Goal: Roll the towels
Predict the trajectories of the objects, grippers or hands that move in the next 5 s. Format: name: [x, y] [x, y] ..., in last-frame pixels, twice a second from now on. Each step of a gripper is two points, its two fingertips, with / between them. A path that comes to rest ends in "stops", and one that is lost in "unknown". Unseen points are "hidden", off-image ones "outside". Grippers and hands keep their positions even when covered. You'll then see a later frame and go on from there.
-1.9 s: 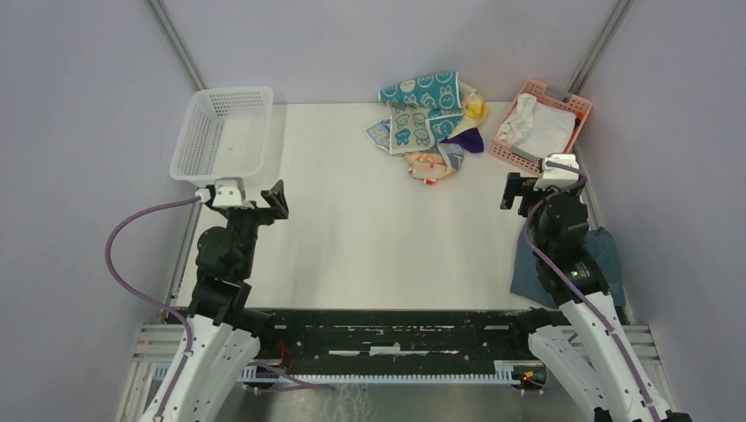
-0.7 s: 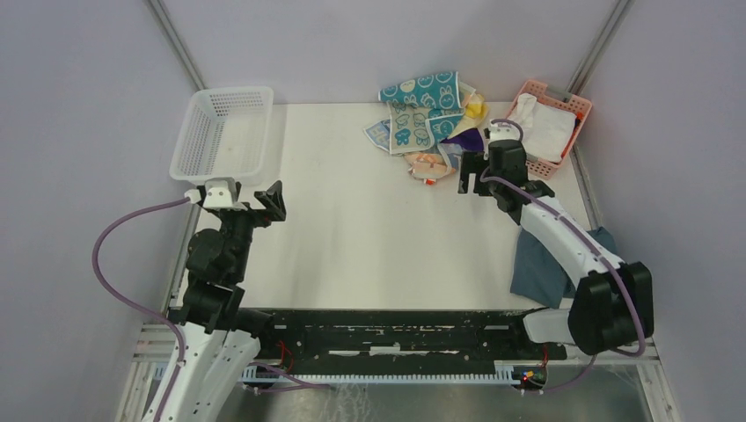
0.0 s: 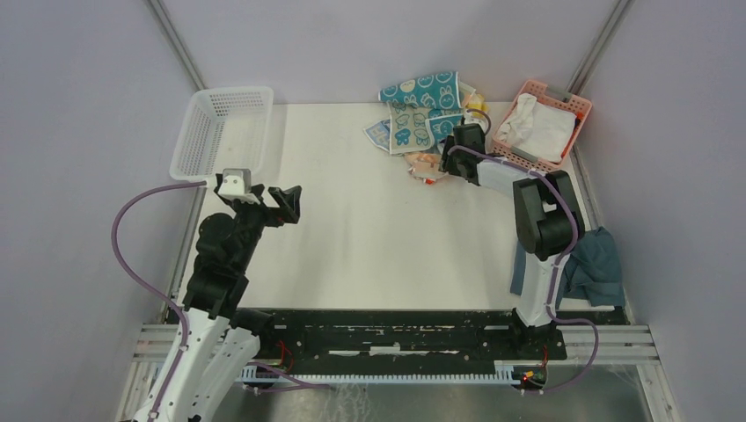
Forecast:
orange and blue RABBIT towel: [422, 154] [420, 144] [432, 94] [398, 119] [384, 129] [421, 188] [452, 218] [458, 223] [458, 223] [441, 222] [401, 222]
robot's left gripper: [265, 184]/[299, 185] [267, 185]/[301, 187] [269, 188]/[302, 190] [270, 190]/[303, 192] [272, 191]/[304, 192] [294, 196]/[323, 196] [327, 220]/[352, 216] [360, 222]/[379, 221] [379, 208]/[388, 207] [368, 209]/[368, 209] [314, 186]/[314, 186]
robot's right gripper: [445, 165]/[461, 168] [448, 120]/[448, 120] [447, 52]/[447, 52] [406, 53]/[406, 53] [379, 72]/[379, 72] [471, 149]/[471, 149] [500, 198]/[521, 202] [476, 219]/[504, 223] [451, 226]/[476, 230] [439, 232]/[463, 234] [431, 230]/[455, 231]

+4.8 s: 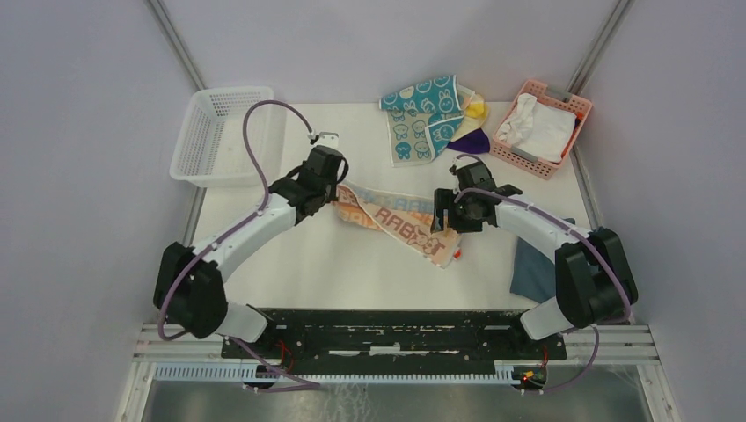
orange and blue RABBIT towel: [404, 222] [393, 223] [381, 224] [376, 226] [384, 228] [392, 231] [400, 231] [406, 232] [406, 232] [401, 231] [389, 228]
robot's left gripper: [325, 188]/[325, 188] [298, 200]/[309, 202] [272, 196]/[297, 193] [282, 198]/[306, 194] [295, 215]/[317, 213] [309, 241]/[329, 242] [301, 216]/[323, 214] [310, 214]/[323, 213] [315, 213]/[326, 213] [324, 212]/[324, 212] [304, 208]/[304, 208]
robot's right gripper: [432, 229]/[455, 230] [435, 237]/[459, 237] [428, 205]/[449, 204] [417, 189]/[434, 185] [430, 190]/[430, 190] [475, 191]/[475, 191] [479, 190]/[479, 190] [475, 192]/[475, 192] stops

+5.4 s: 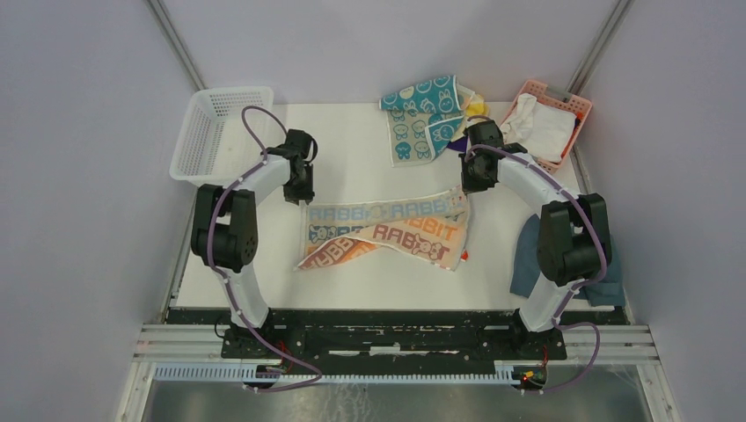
orange and blue RABBIT towel: [389, 228] [389, 228] [388, 196] [387, 163] [384, 202] [392, 223] [392, 209] [391, 212] [390, 217] [390, 224] [390, 234]
robot's left gripper: [299, 203]/[307, 203] [301, 209]/[310, 208] [305, 205]/[305, 205] [284, 138]/[284, 138] [268, 163]/[268, 163] [299, 188]/[299, 188] [307, 169]/[307, 169] [306, 176]/[306, 176] [301, 173]/[301, 173] [297, 192]/[297, 192] [295, 205]/[295, 205]
robot's right gripper: [468, 190]/[468, 190] [466, 190]/[466, 190] [468, 184]/[468, 184] [486, 142]/[486, 142] [499, 166]/[499, 166] [477, 180]/[477, 180] [477, 169]/[477, 169] [474, 178]/[474, 178] [477, 176]/[477, 176] [480, 187]/[480, 187] [482, 203]/[482, 203]

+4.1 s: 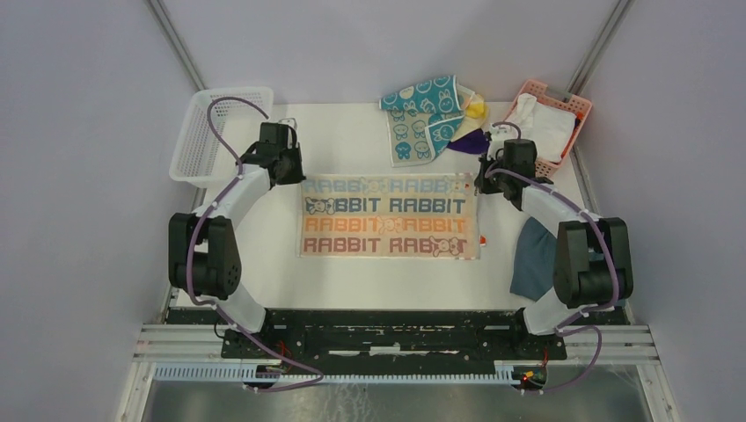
orange and blue RABBIT towel: [390, 217] [390, 227] [390, 237] [389, 247] [386, 248] [386, 249] [384, 245] [381, 236] stops
robot's left gripper: [300, 178]/[300, 178] [297, 199]/[297, 199] [293, 210]/[293, 210] [292, 232]/[292, 232] [278, 233]/[295, 223] [289, 236]/[307, 226] [297, 228]/[312, 217] [302, 224]/[315, 214] [286, 226]/[302, 214] [285, 262]/[301, 248] [285, 264]/[301, 250]
robot's right gripper: [477, 181]/[477, 181] [481, 190]/[481, 190] [482, 212]/[482, 212] [480, 239]/[480, 239] [478, 245]/[491, 249] [469, 243]/[483, 248] [465, 240]/[477, 245] [457, 211]/[465, 215] [470, 217]/[480, 221] [464, 240]/[474, 244] [463, 240]/[468, 242]

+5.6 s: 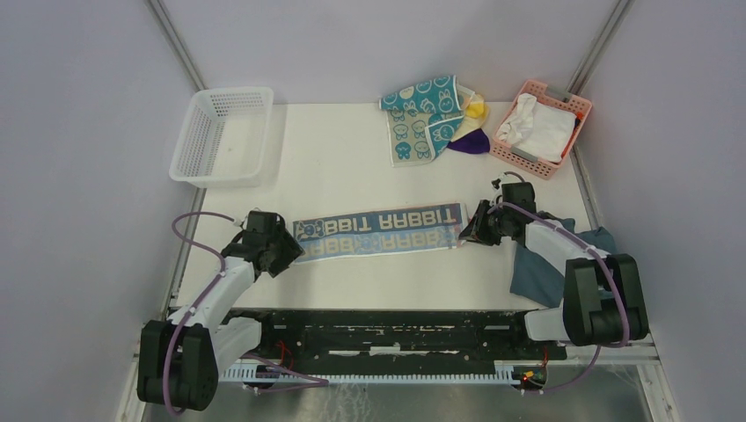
orange and blue RABBIT towel: [380, 232] [380, 231] [380, 230] [380, 230] [380, 230] [379, 221] [378, 209] [379, 215] [380, 222] stops
robot's left gripper: [287, 264]/[301, 252] [291, 261]/[299, 254] [292, 249]/[297, 245] [291, 250]/[295, 246] [294, 248]/[295, 248] [287, 221]/[287, 221] [280, 190]/[280, 190] [284, 213]/[284, 213] [287, 240]/[287, 240] [291, 248]/[291, 248] [278, 231]/[289, 221]
robot's right gripper: [460, 235]/[464, 237] [460, 236]/[462, 237] [460, 235]/[462, 236] [460, 235]/[462, 236] [460, 234]/[461, 234] [467, 210]/[467, 210] [463, 174]/[463, 174] [464, 194]/[464, 194] [468, 221]/[468, 221] [468, 226]/[469, 227] [468, 195]/[478, 200]

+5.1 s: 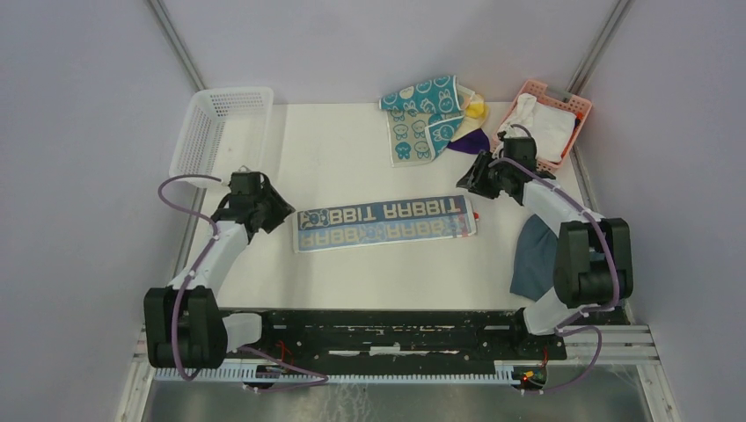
orange and blue RABBIT towel: [385, 224] [385, 223] [383, 223] [382, 223] [386, 223] [399, 223] [407, 223] [404, 222] [401, 220] stops
robot's left gripper: [283, 219]/[293, 210] [302, 221]/[303, 220] [297, 220]/[305, 212] [276, 210]/[294, 200] [261, 215]/[286, 205] [256, 214]/[285, 202] [277, 222]/[303, 209] [315, 232]/[335, 218] [334, 234]/[344, 227] [345, 233]/[349, 231] [348, 235]/[350, 233]
robot's right gripper: [459, 184]/[468, 188] [455, 188]/[461, 194] [465, 184]/[472, 190] [461, 203]/[473, 207] [459, 217]/[471, 218] [466, 220]/[466, 220] [506, 214]/[506, 214] [483, 196]/[483, 196] [421, 197]/[421, 197] [385, 207]/[385, 207] [375, 214]/[375, 214]

